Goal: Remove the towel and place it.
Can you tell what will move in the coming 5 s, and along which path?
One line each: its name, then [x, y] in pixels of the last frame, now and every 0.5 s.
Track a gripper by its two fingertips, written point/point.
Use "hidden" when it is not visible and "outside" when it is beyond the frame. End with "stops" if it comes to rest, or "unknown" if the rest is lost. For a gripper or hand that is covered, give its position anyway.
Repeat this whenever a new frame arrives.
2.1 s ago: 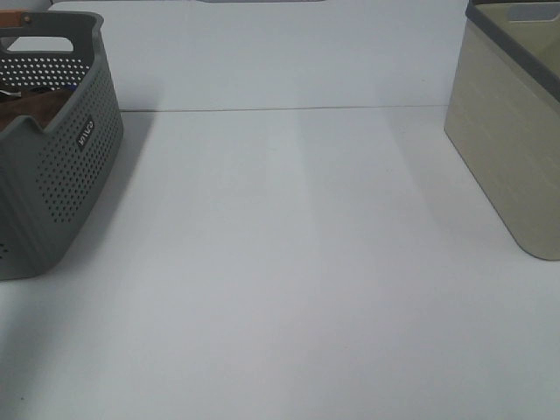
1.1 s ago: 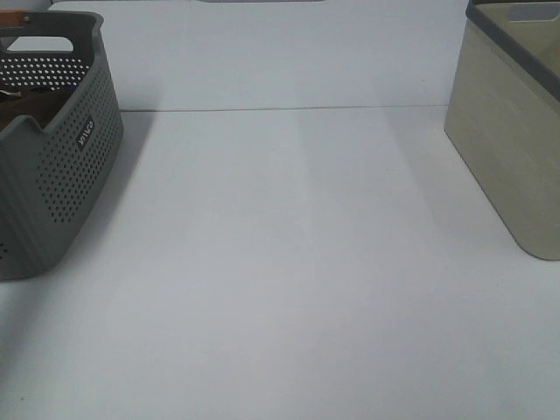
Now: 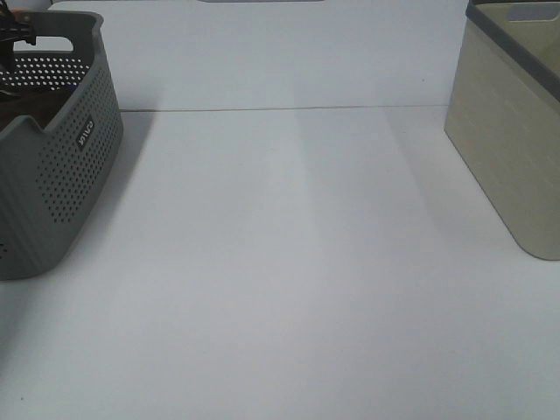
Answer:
brown towel: [28, 110] [28, 110] [28, 110] [28, 110] [27, 105] [25, 88] [36, 66] [63, 47] [167, 81] [191, 86] [199, 86]
left gripper: [0, 73]/[13, 74] [0, 91]/[11, 91] [0, 96]/[15, 94] [0, 101]/[5, 100] [0, 69]/[4, 69] outside outside outside outside outside outside

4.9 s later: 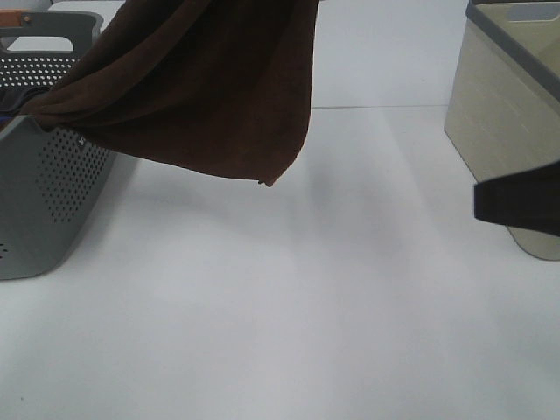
brown towel: [198, 86] [201, 85] [205, 84] [206, 83] [207, 79] [211, 81] [224, 95] [264, 93] [241, 67] [279, 77] [341, 105]
right gripper: [475, 203]/[487, 189] [409, 171]/[425, 154] [342, 140]/[364, 120] [304, 133]/[330, 111] [299, 131]/[323, 116] [305, 128]/[318, 119] [319, 133]/[324, 126] [407, 101]/[410, 94] outside outside outside

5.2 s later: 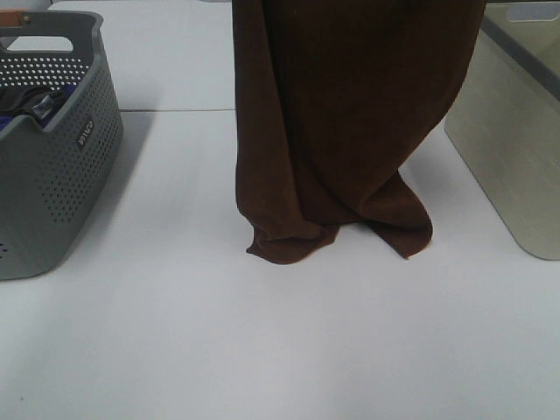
brown towel: [347, 112] [304, 115] [301, 81] [292, 59] [296, 77] [310, 97] [316, 146] [308, 207] [302, 264] [304, 292] [301, 295]
left gripper: outside outside outside outside outside outside [172, 98]/[181, 98] [140, 231]/[151, 231] [111, 354]/[123, 354] [101, 411]/[114, 411] [93, 328]/[127, 331]
right gripper: outside outside outside outside outside outside [445, 119]/[452, 122] [480, 242]/[488, 246] [511, 355]/[520, 360] [511, 406]/[521, 410] [486, 313]/[508, 318]

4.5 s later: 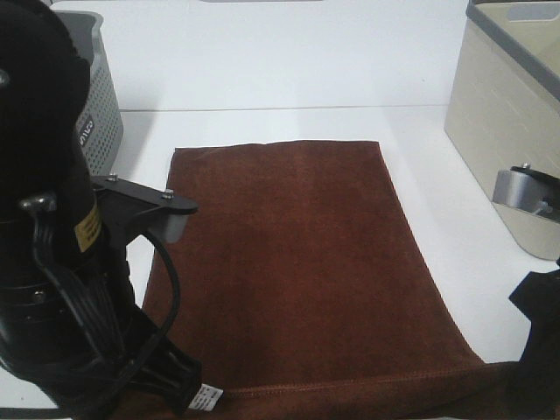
left gripper: [101, 415]/[114, 415] [93, 322]/[127, 325] [85, 230]/[141, 236] [84, 147]/[155, 155] [120, 119]/[179, 121] [165, 126]/[216, 129] [176, 125]/[225, 129] [176, 125]/[225, 129] [182, 121]/[229, 125] [182, 136]/[222, 138] [171, 150]/[210, 149]
right gripper: [511, 409]/[522, 413] [484, 307]/[507, 311] [458, 204]/[493, 209] [429, 112]/[472, 117] [393, 82]/[428, 85] [371, 113]/[401, 112] [367, 144]/[393, 144] [371, 153]/[387, 152] [376, 157]/[382, 157] stops

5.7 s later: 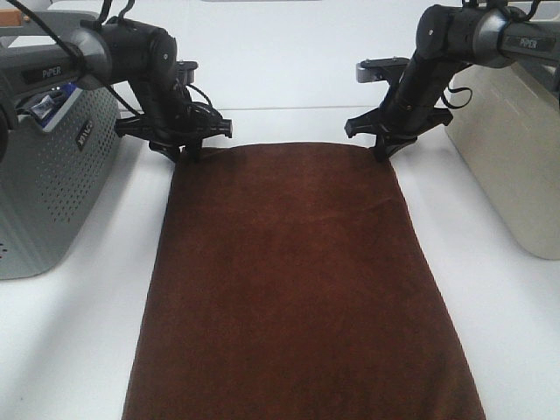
brown towel: [298, 296] [299, 293] [301, 278] [305, 265] stops
left gripper: [176, 162]/[194, 160] [191, 151]/[196, 151] [206, 113]/[211, 112] [219, 90]/[224, 88] [219, 101]/[225, 94] [219, 111]/[227, 101] [219, 104]/[228, 92] [222, 49]/[232, 42] outside outside outside
right gripper: [377, 160]/[382, 160] [378, 151]/[383, 151] [381, 108]/[386, 109] [376, 80]/[382, 81] [371, 81]/[377, 85] [366, 83]/[373, 89] [362, 74]/[370, 81] [361, 36]/[369, 42] outside outside outside

